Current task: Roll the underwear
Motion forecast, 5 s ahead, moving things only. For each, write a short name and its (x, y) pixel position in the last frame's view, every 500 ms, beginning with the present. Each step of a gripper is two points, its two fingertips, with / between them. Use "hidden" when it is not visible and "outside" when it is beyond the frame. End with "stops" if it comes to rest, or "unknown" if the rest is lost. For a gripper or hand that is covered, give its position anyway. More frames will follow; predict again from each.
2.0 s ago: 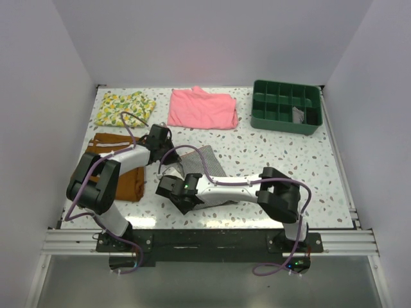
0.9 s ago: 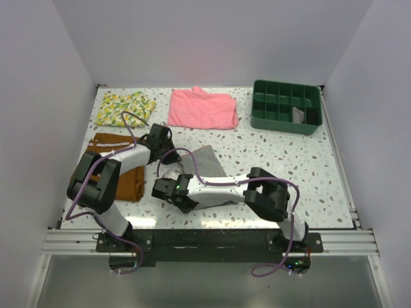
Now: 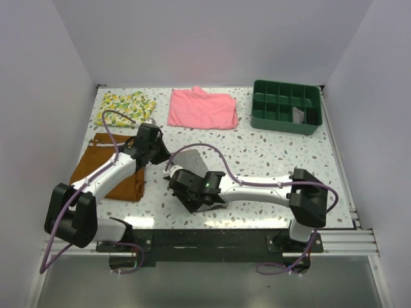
grey striped underwear: (198, 179) (200, 179) (203, 178) (206, 178) stops
robot's left gripper: (169, 157)/(171, 156) (173, 156)/(174, 155) (188, 149)/(189, 149) (195, 150)/(197, 149) (200, 149)/(202, 148) (199, 148)/(208, 146) (206, 144)/(215, 142) (187, 117)/(201, 113) (162, 150)/(176, 145) (163, 153)/(176, 148) (165, 155)/(178, 150)
robot's right gripper: (188, 206)/(188, 206) (200, 198)/(200, 198) (205, 199)/(205, 199) (209, 198)/(209, 198) (211, 198)/(215, 197) (218, 187)/(229, 187) (224, 184)/(235, 184) (218, 166)/(227, 166) (203, 153)/(210, 152) (202, 147)/(207, 146) (199, 146)/(204, 146)

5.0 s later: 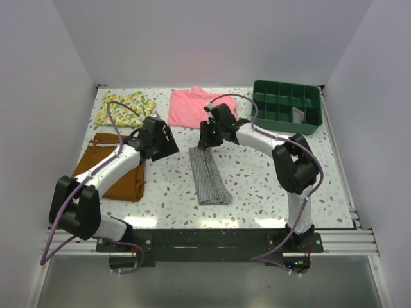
robot's left gripper: (165, 155)/(178, 150) (166, 156)/(179, 150) (167, 158)/(179, 153) (167, 158)/(180, 153) (167, 159)/(180, 154) (167, 162)/(180, 157) (169, 164)/(180, 159) stops
robot's right gripper: (199, 146)/(204, 146) (200, 146)/(203, 146) (201, 147)/(203, 147) (203, 149)/(203, 149) (207, 145)/(207, 145) (209, 142)/(209, 142) (220, 142)/(220, 142) (221, 143)/(221, 143) (221, 141)/(229, 141) (219, 160)/(225, 160) (209, 183)/(214, 182)

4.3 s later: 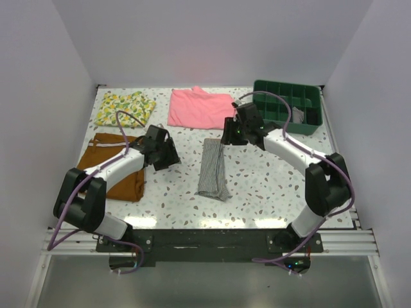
robot's left gripper: (168, 166)/(180, 162) (168, 166)/(180, 162) (168, 166)/(180, 162) (168, 166)/(181, 161) (169, 163)/(183, 158) (175, 160)/(188, 156) (176, 161)/(189, 157) stops
robot's right gripper: (221, 142)/(229, 142) (210, 180)/(216, 180) (211, 184)/(217, 184) (213, 188)/(218, 188) (215, 189)/(215, 189) (216, 183)/(216, 183) (227, 191)/(227, 191) (229, 192)/(233, 192) (228, 187)/(236, 187) (227, 189)/(239, 188) (231, 187)/(231, 187)

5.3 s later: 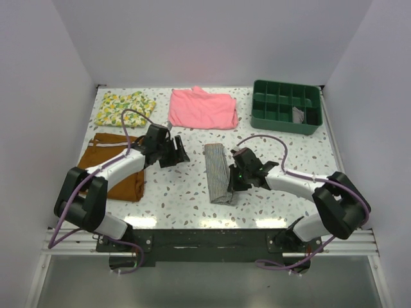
grey striped underwear: (220, 175) (218, 173) (216, 172) (215, 171) (213, 170) (211, 169) (209, 167) (208, 166) (206, 165) (204, 164) (203, 163)
robot's left gripper: (176, 164)/(189, 160) (175, 164)/(188, 160) (189, 161)/(201, 160) (196, 166)/(205, 165) (195, 168)/(204, 167) (193, 167)/(203, 166) (189, 124)/(204, 122) (203, 123)/(216, 122) (193, 124)/(208, 123) (182, 127)/(202, 126) (168, 133)/(189, 131)
robot's right gripper: (229, 190)/(229, 190) (217, 194)/(229, 195) (221, 145)/(221, 145) (208, 153)/(208, 153) (209, 149)/(209, 149) (210, 147)/(212, 148) (223, 163)/(237, 164) (205, 197)/(219, 193) (233, 185)/(251, 182) (236, 193)/(254, 188) (223, 201)/(240, 195)

